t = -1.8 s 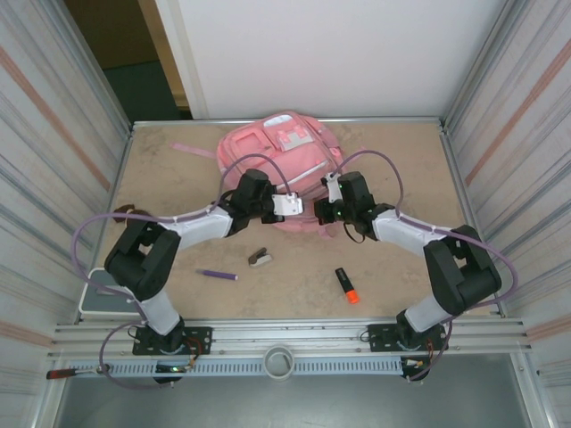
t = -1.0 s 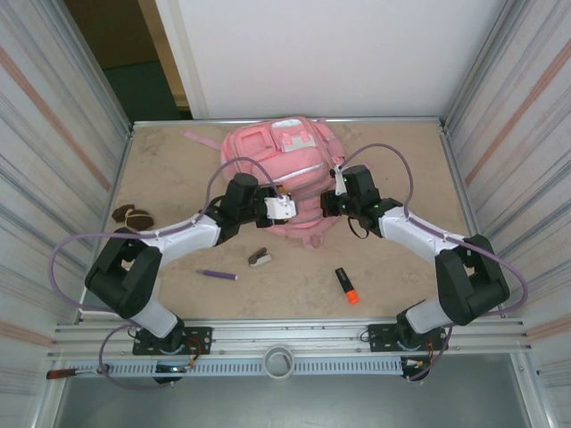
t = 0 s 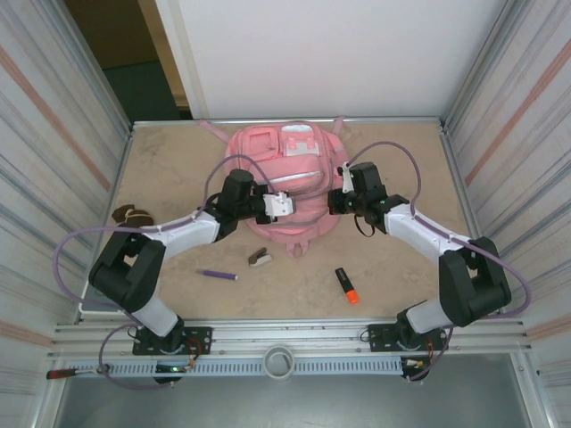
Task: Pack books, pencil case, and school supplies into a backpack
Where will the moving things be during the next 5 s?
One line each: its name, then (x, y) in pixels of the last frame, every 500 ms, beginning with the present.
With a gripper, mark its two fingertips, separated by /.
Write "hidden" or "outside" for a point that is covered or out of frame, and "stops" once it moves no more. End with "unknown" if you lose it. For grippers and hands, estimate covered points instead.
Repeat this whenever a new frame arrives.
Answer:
pink backpack: (285, 181) (286, 183) (290, 184) (292, 184) (299, 185) (302, 185) (304, 185) stops
robot's left gripper: (289, 199)/(289, 200) (280, 195)/(282, 202) (305, 189)/(308, 210) (310, 198)/(310, 202) (304, 198)/(304, 201) stops
robot's right gripper: (332, 194)/(332, 194) (332, 190)/(332, 190) (334, 190)/(334, 190) (337, 195)/(337, 195) (343, 190)/(343, 190) (347, 184)/(347, 184) (350, 185)/(350, 185) (354, 182)/(355, 182) (353, 183)/(356, 183) (368, 171)/(378, 174) (353, 150)/(364, 158)

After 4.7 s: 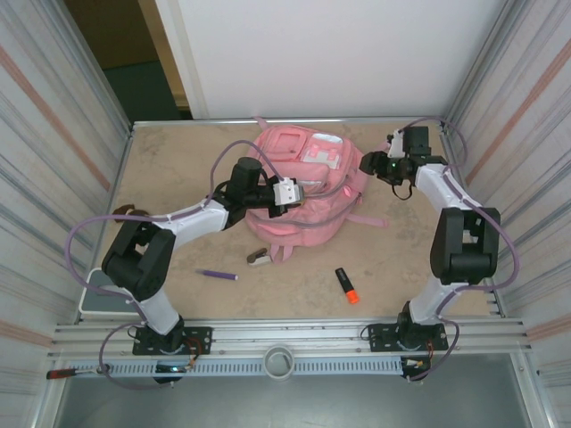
pink backpack: (306, 185) (307, 184) (309, 184) (324, 174) (304, 173) stops
robot's left gripper: (305, 195)/(305, 198) (306, 196)/(306, 199) (310, 196)/(311, 199) (287, 172)/(290, 179) (225, 159)/(246, 165) (261, 172)/(287, 185) (258, 167)/(284, 180) (243, 172)/(269, 183) (238, 178)/(263, 186) (258, 178)/(270, 183) (262, 180)/(270, 183)
robot's right gripper: (362, 163)/(376, 169) (348, 149)/(355, 155) (354, 154)/(354, 154) (372, 168)/(372, 168) (331, 190)/(339, 194) (322, 184)/(336, 186) (323, 188)/(336, 191) stops

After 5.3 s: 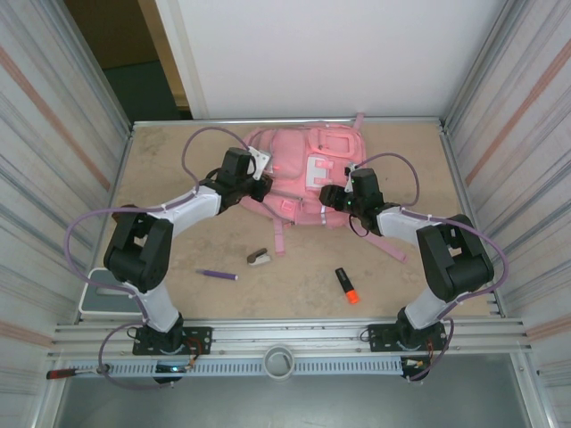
pink backpack: (302, 174) (302, 174) (303, 174) (307, 176) (307, 176) (311, 177) (322, 180) (329, 180) (327, 180) (325, 181) (317, 180)
robot's left gripper: (266, 180)/(271, 183) (267, 182)/(270, 183) (273, 187)/(274, 187) (279, 191)/(280, 192) (277, 193)/(278, 194) (266, 188)/(266, 189) (293, 197)/(294, 198) (301, 200)/(302, 201) (299, 201)/(300, 201) (285, 194)/(285, 195) (283, 201)/(284, 202)
robot's right gripper: (324, 189)/(337, 192) (329, 187)/(342, 191) (324, 185)/(337, 190) (300, 175)/(310, 180) (301, 177)/(303, 178) (309, 179)/(310, 179) (332, 178)/(333, 179) (334, 183)/(346, 191) (330, 187)/(332, 189) (335, 186)/(336, 187) (331, 183)/(332, 184)

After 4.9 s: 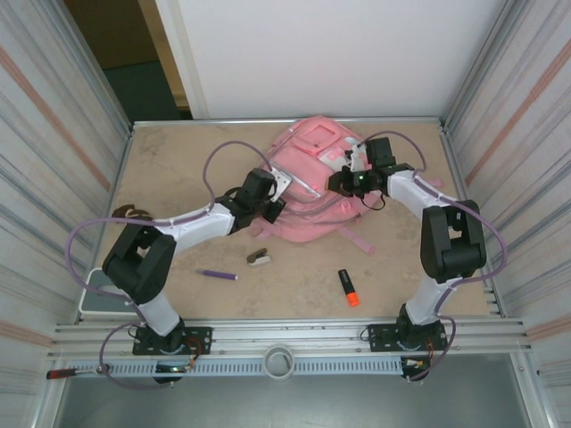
pink backpack: (317, 180) (320, 181) (323, 182) (325, 183) stops
robot's left gripper: (278, 199)/(279, 199) (312, 206)/(313, 206) (314, 208)/(315, 209) (310, 209)/(311, 210) (278, 198)/(279, 198) (284, 202)/(284, 203) (281, 197)/(282, 197) (281, 188)/(281, 189) (265, 180)/(278, 192) (295, 181)/(306, 203) (320, 182)/(327, 207)
robot's right gripper: (327, 184)/(327, 184) (347, 173)/(353, 177) (347, 202)/(361, 208) (351, 202)/(352, 202) (360, 201)/(361, 201) (365, 198)/(366, 198) (366, 199)/(367, 200) (367, 198)/(367, 198) (365, 194)/(368, 195) (362, 194)/(382, 197) (358, 206)/(379, 209)

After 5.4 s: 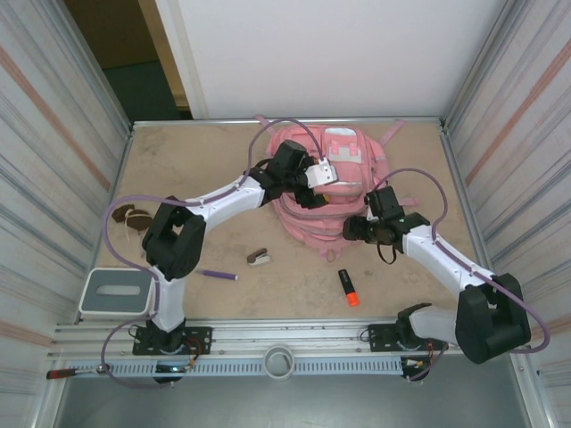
orange and black highlighter: (348, 287) (348, 287) (348, 287) (342, 269) (336, 208) (331, 185) stops
robot's left gripper: (321, 172)/(328, 197) (325, 181)/(328, 195) (327, 187)/(328, 191) (328, 187)/(329, 189) (331, 168)/(332, 170) (331, 165)/(332, 166) (332, 163)/(333, 164) (330, 161)/(331, 163) (329, 164)/(330, 166) stops
robot's right gripper: (349, 227)/(371, 229) (337, 259)/(359, 259) (340, 282)/(354, 281) (337, 261)/(344, 261) (333, 195)/(337, 198) (332, 171)/(336, 180) (334, 174)/(344, 184) (279, 239)/(299, 226) (251, 265)/(268, 240) (252, 247)/(265, 230) (258, 249)/(264, 242)

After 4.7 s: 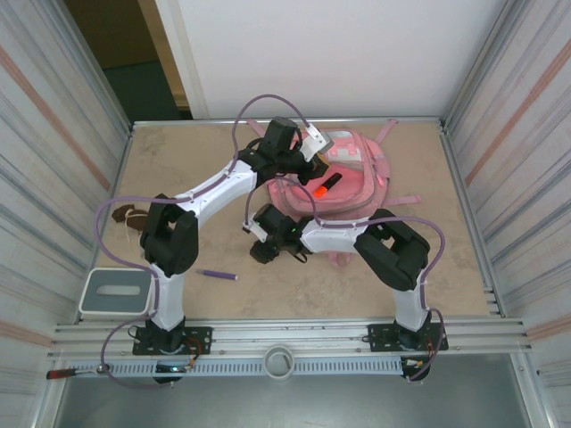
small brown and white stapler: hidden hidden (312, 205) (329, 188) stops
purple pen: (217, 274) (217, 274) (217, 274) (217, 274) (217, 274) (217, 274) (217, 274) (233, 265) (291, 235) (343, 200) (341, 191)
robot's right gripper: (254, 248)/(263, 236) (265, 247)/(271, 241) (323, 195)/(330, 195) (335, 169)/(349, 176) (317, 203)/(336, 200) (242, 262)/(254, 245) (215, 276)/(222, 262) (230, 271)/(232, 268) (300, 234)/(302, 232) (345, 206)/(347, 206) (345, 179)/(348, 183)

